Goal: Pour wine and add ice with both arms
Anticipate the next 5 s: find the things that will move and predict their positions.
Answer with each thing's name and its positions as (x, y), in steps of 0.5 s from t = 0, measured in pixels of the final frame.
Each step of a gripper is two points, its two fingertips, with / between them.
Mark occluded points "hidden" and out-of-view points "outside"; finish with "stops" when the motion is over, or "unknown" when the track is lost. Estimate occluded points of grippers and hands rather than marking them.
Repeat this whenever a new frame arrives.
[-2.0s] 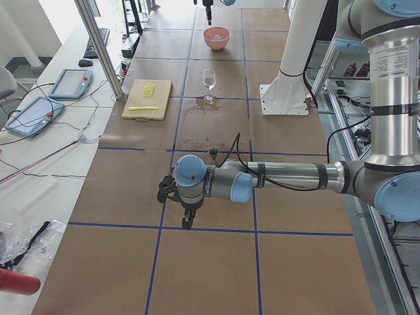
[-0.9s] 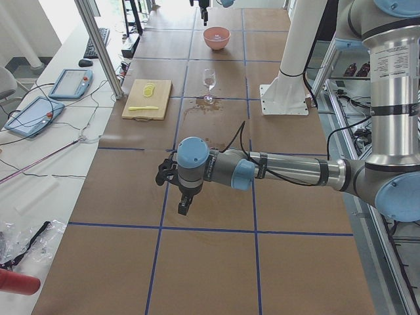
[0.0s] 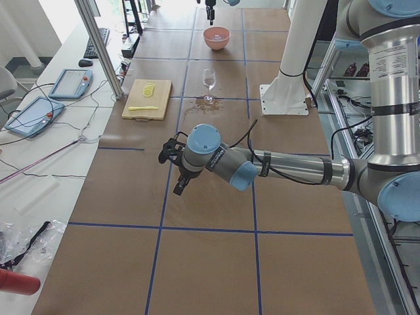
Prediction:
robot's left gripper: (179, 190)/(190, 171) (190, 165)/(199, 146) (204, 163)/(211, 145) (215, 162)/(219, 145) (225, 164)/(229, 147) (225, 165)/(228, 149) (221, 167)/(223, 151) (217, 166)/(219, 151) (214, 166)/(215, 151) (213, 166)/(214, 155) (212, 164)/(212, 157)

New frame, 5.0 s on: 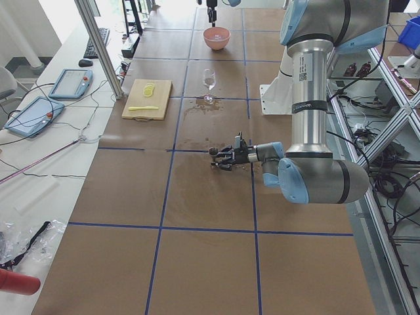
small metal jigger: (214, 158) (213, 157) (213, 155) (213, 144) (213, 130) (212, 116) (210, 97) (208, 81) (211, 77) (214, 75) (214, 75)
robot's left gripper: (212, 164)/(212, 157) (211, 164)/(212, 156) (210, 161)/(210, 155) (209, 156)/(210, 152) (209, 140)/(210, 137) (209, 119)/(210, 117) (204, 95)/(206, 92) (204, 85)/(206, 83) (209, 79)/(211, 79) (211, 80)/(213, 80) (212, 80)/(214, 81)

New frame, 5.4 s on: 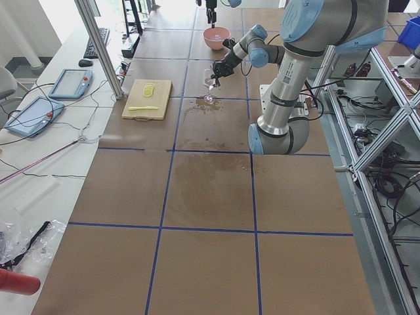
small metal jigger: (215, 75) (213, 75) (210, 74) (208, 75) (207, 73) (205, 73) (202, 81) (202, 106) (202, 125) (204, 137) (205, 148)
robot's left gripper: (212, 79)/(214, 80) (212, 78)/(215, 80) (208, 76)/(211, 78) (204, 77)/(207, 79) (204, 74)/(207, 76) (203, 77)/(206, 79) (197, 83)/(200, 84) (198, 106)/(200, 105) (198, 141)/(200, 138) (202, 152)/(203, 149) (203, 153)/(204, 150)

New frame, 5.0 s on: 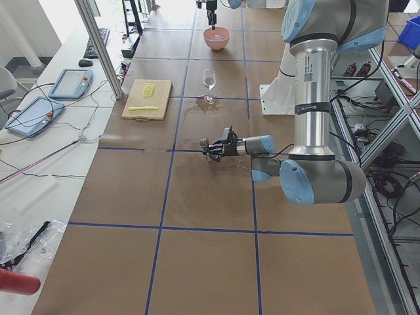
robot's left gripper: (203, 153)/(204, 150) (204, 155)/(205, 151) (205, 155)/(209, 142) (208, 160)/(213, 147) (221, 168)/(227, 155) (218, 185)/(228, 173) (214, 199)/(226, 187) (213, 200)/(225, 189) (213, 200)/(224, 188) (212, 200)/(224, 188) (211, 209)/(222, 196)
robot's right gripper: (214, 32)/(211, 28) (214, 32)/(211, 28) (214, 32)/(211, 28) (214, 33)/(211, 28) (215, 33)/(211, 29) (216, 40)/(215, 35) (220, 40)/(219, 35) (219, 41)/(219, 35) (219, 42)/(219, 39) (218, 38)/(218, 37) (210, 33)/(210, 32)

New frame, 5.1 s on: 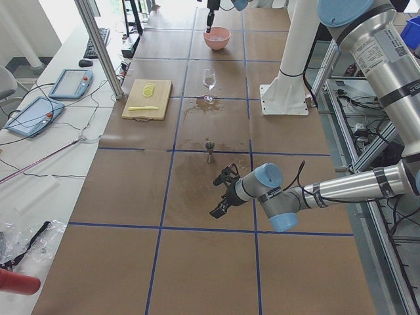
robot's left gripper: (211, 213)/(222, 199) (202, 221)/(214, 204) (202, 222)/(213, 204) (201, 222)/(212, 204) (201, 224)/(212, 206) (200, 231)/(209, 211) (186, 215)/(195, 195) (183, 206)/(192, 185) (183, 208)/(193, 187) (178, 206)/(189, 186) (161, 204)/(174, 184)
robot's right gripper: (208, 36)/(209, 35) (211, 55)/(212, 55) (214, 70)/(215, 70) (212, 73)/(213, 72) (206, 64)/(211, 62) (201, 40)/(203, 36) (206, 25)/(206, 19) (212, 17)/(210, 11) (212, 17)/(210, 12) (207, 19)/(205, 13) (202, 20)/(201, 14)

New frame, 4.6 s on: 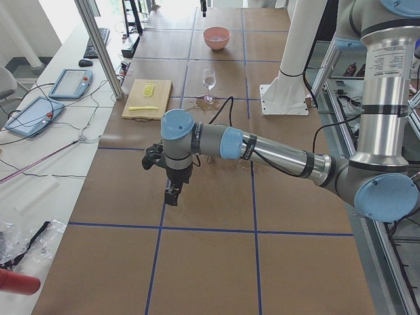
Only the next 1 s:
robot's left gripper: (175, 204)/(186, 184) (161, 203)/(173, 183) (168, 207)/(178, 185)

